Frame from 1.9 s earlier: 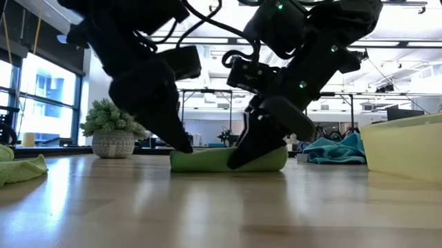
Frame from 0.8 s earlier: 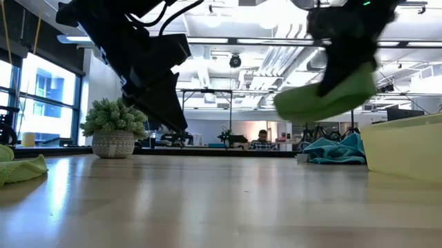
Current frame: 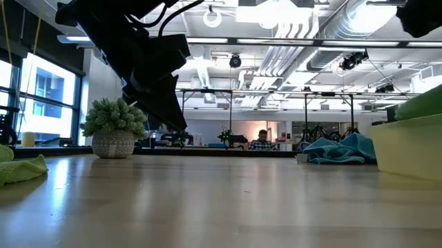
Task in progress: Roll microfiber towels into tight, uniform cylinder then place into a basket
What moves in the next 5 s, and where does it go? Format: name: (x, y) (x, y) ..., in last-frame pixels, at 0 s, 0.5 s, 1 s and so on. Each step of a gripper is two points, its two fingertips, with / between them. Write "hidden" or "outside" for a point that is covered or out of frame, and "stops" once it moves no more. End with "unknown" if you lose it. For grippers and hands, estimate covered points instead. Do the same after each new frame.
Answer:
teal microfiber towel: (340, 150) (340, 150) (340, 150) (340, 150) (340, 150) (340, 150) (340, 150) (340, 150) (340, 150) (340, 150) (329, 145)
pale yellow plastic basket: (417, 147) (417, 147) (417, 147) (402, 147) stops
robot's left gripper: (181, 121)/(186, 120) (181, 120)/(186, 120) (181, 120)/(187, 119) (181, 120)/(187, 119) (181, 120)/(187, 119) (181, 120)/(187, 119) (185, 118)/(190, 117) (190, 115)/(196, 112) stops
robot's right gripper: outside outside outside (409, 144)/(412, 144) (402, 157)/(419, 160) (393, 95)/(417, 103) (368, 93)/(384, 90) (347, 111)/(360, 107) (353, 140)/(363, 132) (362, 143)/(364, 141) (349, 137)/(349, 137)

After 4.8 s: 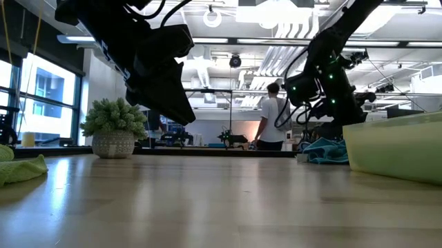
teal microfiber towel: (340, 150) (313, 138) (290, 130) (271, 123) (267, 127) (270, 136) (271, 140) (266, 140) (240, 145) (218, 152) (211, 156)
robot's left gripper: (189, 115)/(195, 112) (198, 108)/(203, 106) (236, 60)/(242, 55) (242, 42)/(248, 42) (238, 68)/(242, 69) (240, 125)/(244, 132) (252, 131)/(258, 136) (239, 127)/(239, 127) (185, 81)/(185, 81) (160, 130)/(161, 131) (162, 117)/(163, 123)
robot's right gripper: (359, 142)/(359, 142) (321, 116)/(321, 116) (293, 78)/(293, 78) (271, 55)/(271, 55) (268, 62)/(268, 62) (266, 100)/(266, 100) (267, 104)/(267, 104) (273, 105)/(273, 105) (269, 106)/(269, 106) (260, 149)/(260, 149) (248, 146)/(248, 146)

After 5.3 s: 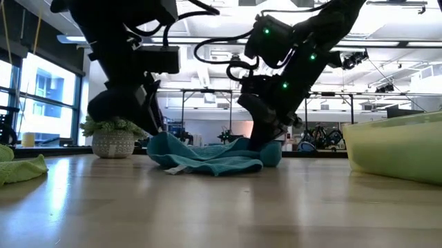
teal microfiber towel: (211, 156) (214, 156) (216, 157) (212, 155) (205, 150) (199, 146) (193, 140) (191, 138) (191, 139) (189, 139) (193, 122)
robot's left gripper: (161, 120)/(158, 126) (194, 114)/(193, 118) (196, 146)/(197, 152) (198, 142)/(198, 143) (175, 108)/(176, 108) (166, 98)/(166, 98) (157, 80)/(157, 80) (156, 79)/(156, 79) (155, 80)/(155, 80) (155, 80)/(155, 80) (155, 56)/(155, 56)
robot's right gripper: (250, 151)/(250, 151) (251, 151)/(251, 151) (251, 152)/(251, 152) (255, 156)/(255, 156) (245, 152)/(245, 152) (262, 150)/(261, 153) (292, 155)/(291, 156) (275, 149)/(275, 149) (273, 150)/(275, 151) (275, 164)/(276, 164) (272, 127)/(272, 127)

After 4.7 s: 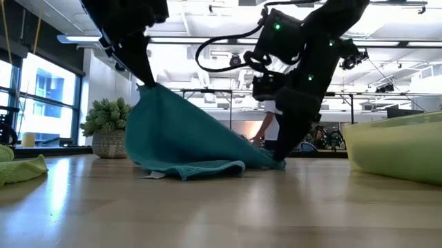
teal microfiber towel: (189, 138) (196, 111) (204, 84) (214, 114) (228, 128) (233, 143) (233, 152) (232, 155) (231, 156) (228, 158) (227, 159)
robot's left gripper: (154, 78)/(154, 78) (157, 42)/(157, 42) (160, 7)/(160, 7) (173, 56)/(173, 56) (159, 95)/(159, 95) (171, 112)/(171, 112) (173, 133)/(173, 133) (176, 132)/(176, 132) (177, 136)/(177, 136) (178, 135)/(178, 135) (174, 135)/(176, 137)
robot's right gripper: (276, 160)/(276, 160) (268, 99)/(268, 99) (264, 37)/(264, 37) (285, 82)/(285, 82) (320, 114)/(320, 114) (300, 123)/(300, 123) (286, 142)/(286, 142) (280, 140)/(280, 140) (281, 141)/(281, 141) (287, 143)/(284, 139) (288, 145)/(286, 144)

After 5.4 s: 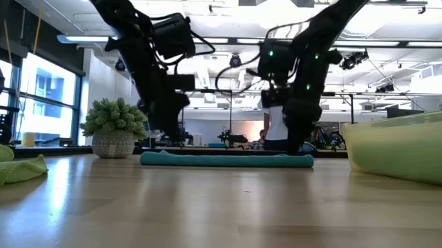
teal microfiber towel: (227, 160) (224, 160) (217, 162) (218, 162) (224, 163) (228, 163) (233, 163) (235, 164) (238, 164) stops
pale yellow plastic basket: (400, 147) (400, 147) (400, 147) (400, 147) (400, 147) (400, 147) (400, 147) (398, 147) (395, 147) (404, 147) (413, 147)
robot's left gripper: (176, 135)/(179, 136) (168, 163)/(172, 162) (199, 131)/(202, 130) (162, 158)/(163, 159) (190, 147)/(193, 145) (195, 140)/(190, 142) (185, 154)/(183, 154) (194, 142)/(188, 146) (198, 148)/(188, 155) (208, 156)/(201, 163) (208, 156)/(200, 163)
robot's right gripper: (289, 158)/(289, 157) (277, 161)/(276, 156) (270, 144)/(273, 143) (279, 161)/(284, 159) (260, 147)/(262, 144) (267, 141)/(265, 142) (265, 161)/(263, 159) (284, 146)/(275, 144) (304, 157)/(285, 151) (342, 171)/(320, 167) (310, 145)/(288, 140)

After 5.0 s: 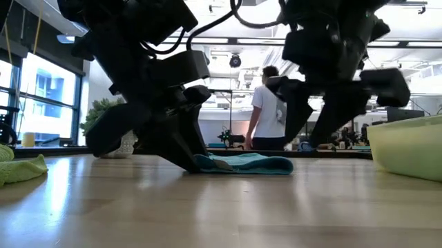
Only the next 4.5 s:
teal microfiber towel: (240, 164) (241, 164) (242, 164) (237, 161) (225, 153) (223, 157) stops
robot's left gripper: (208, 156)/(200, 163) (203, 161)/(195, 167) (198, 163)/(194, 167) (194, 154)/(193, 154) (189, 135)/(189, 135) (190, 146)/(190, 147) (191, 145)/(191, 146) (192, 145)/(192, 145) (192, 144)/(193, 144) (189, 130)/(189, 133)
robot's right gripper: (310, 145)/(288, 140) (300, 163)/(278, 156) (295, 180)/(285, 175) (285, 165)/(284, 165) (267, 145)/(267, 145) (261, 149)/(261, 149) (275, 145)/(269, 143) (271, 149)/(263, 146) (270, 168)/(264, 163) (271, 168)/(265, 164)

